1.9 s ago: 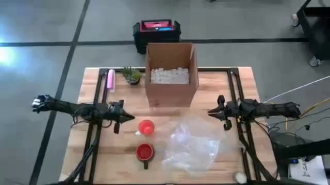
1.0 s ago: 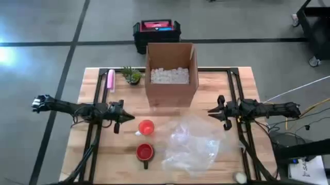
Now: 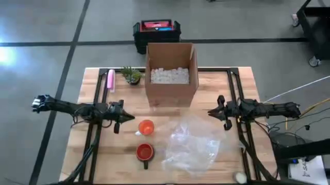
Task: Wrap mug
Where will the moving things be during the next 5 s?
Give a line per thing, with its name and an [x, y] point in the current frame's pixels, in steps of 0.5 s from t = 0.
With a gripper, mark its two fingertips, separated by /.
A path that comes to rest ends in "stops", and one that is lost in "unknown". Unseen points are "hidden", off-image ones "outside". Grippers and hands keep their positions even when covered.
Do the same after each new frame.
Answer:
clear bubble wrap sheet: [193, 145] [193, 145] [194, 141] [195, 134] [196, 128] [196, 128] [196, 128] [195, 127] [193, 122] [191, 117] [189, 114]
left gripper: [135, 117]/[135, 118] [133, 105]/[133, 106] [137, 103]/[137, 104] [146, 106]/[146, 107] [155, 109]/[155, 110] [157, 112]/[157, 113] stops
right gripper: [208, 112]/[208, 115] [211, 106]/[211, 108] [207, 107]/[207, 110] [198, 112]/[199, 117] [193, 116]/[194, 122] [187, 125]/[189, 130] [181, 133]/[183, 139] [183, 130]/[184, 132] [192, 111]/[192, 113] [195, 101]/[195, 103] [197, 98]/[196, 100]

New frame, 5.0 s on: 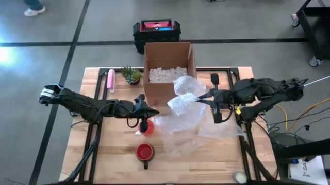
clear bubble wrap sheet: [189, 114] [192, 120] [192, 120] [193, 120] [193, 120] [194, 121] [194, 125] [194, 128] [193, 130] [192, 131] [193, 134]
left gripper: [159, 112]/[159, 113] [159, 112]/[159, 113] [160, 110]/[160, 114] [165, 114]/[165, 118] [170, 118]/[170, 122] [174, 124]/[174, 129] [176, 128]/[175, 135] [175, 129]/[174, 137] [175, 129]/[174, 137] [174, 129]/[173, 137] [168, 125]/[170, 133]
right gripper: [197, 98]/[196, 100] [196, 103]/[195, 105] [195, 103]/[194, 105] [195, 103]/[194, 105] [195, 103]/[194, 105] [197, 104]/[197, 106] [200, 110]/[200, 112] [202, 120]/[202, 122] [204, 124]/[205, 126] [207, 128]/[207, 130] [207, 133]/[208, 135]

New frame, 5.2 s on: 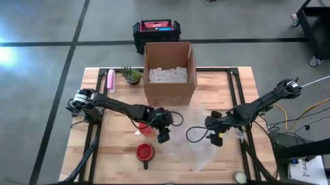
left gripper: [166, 124]/[169, 131] [173, 128]/[174, 135] [172, 129]/[173, 136] [170, 127]/[172, 134] [169, 122]/[173, 128] [173, 128]/[175, 133] [161, 122]/[164, 127] [164, 123]/[166, 128] [174, 126]/[176, 132] [164, 123]/[167, 128] [161, 119]/[163, 125]
right gripper: [207, 135]/[208, 137] [195, 129]/[195, 134] [195, 135]/[195, 137] [220, 144]/[220, 146] [226, 151]/[227, 153] [220, 147]/[221, 149] [214, 147]/[216, 150] [224, 160]/[225, 162] [215, 156]/[217, 161] [207, 151]/[209, 155] [208, 147]/[209, 151]

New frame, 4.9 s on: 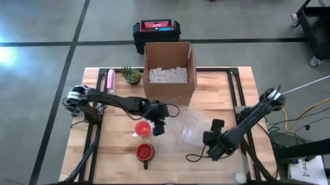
white mug with red interior: [142, 129] [143, 129] [143, 129] [144, 125] [140, 121] [142, 121] [161, 131] [172, 136] [177, 138] [180, 139] [181, 139]
left gripper: [162, 119]/[165, 124] [154, 121]/[155, 126] [145, 122]/[145, 128] [144, 118]/[144, 121] [140, 115]/[140, 117] [142, 114]/[142, 117] [161, 124]/[161, 126] [172, 128]/[173, 132] [179, 130]/[179, 135] [180, 130]/[180, 137] [176, 131]/[176, 137]
right gripper: [208, 147]/[209, 152] [208, 146]/[209, 150] [208, 144]/[209, 149] [199, 144]/[201, 149] [179, 137]/[180, 139] [173, 133]/[173, 135] [198, 144]/[199, 148] [209, 151]/[210, 155] [209, 154]/[211, 158] [211, 162]/[213, 166] [216, 177]/[218, 181]

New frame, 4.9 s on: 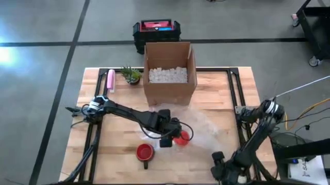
clear bubble wrap sheet: [189, 140] [188, 139] [184, 136] [181, 133] stops
left gripper: [176, 131]/[175, 137] [176, 133]/[176, 138] [179, 135]/[178, 141] [174, 135]/[174, 140] [179, 137]/[180, 141] [181, 137]/[181, 139] [181, 136]/[181, 138] [181, 136]/[181, 138] [173, 134]/[173, 137] [168, 137]/[167, 139] [175, 138]/[174, 140]
right gripper: [217, 177]/[219, 181] [214, 177]/[216, 179] [198, 146]/[199, 148] [186, 141]/[187, 143] [184, 141]/[184, 143] [183, 142]/[183, 143] [190, 136]/[191, 142] [192, 139]/[193, 145] [182, 136]/[184, 142] [179, 136]/[180, 140] [180, 136]/[181, 141]

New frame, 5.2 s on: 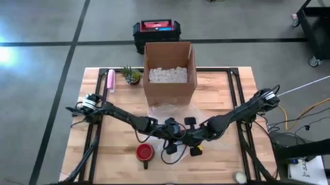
left gripper: [180, 138]/[179, 140] [179, 137]/[179, 139] [157, 126]/[159, 131] [148, 118]/[152, 123] [151, 121]/[152, 123] [162, 120]/[163, 122] [169, 129]/[169, 131] [165, 124]/[165, 129] [158, 125]/[160, 129] [146, 125]/[149, 130] [143, 126]/[147, 130]

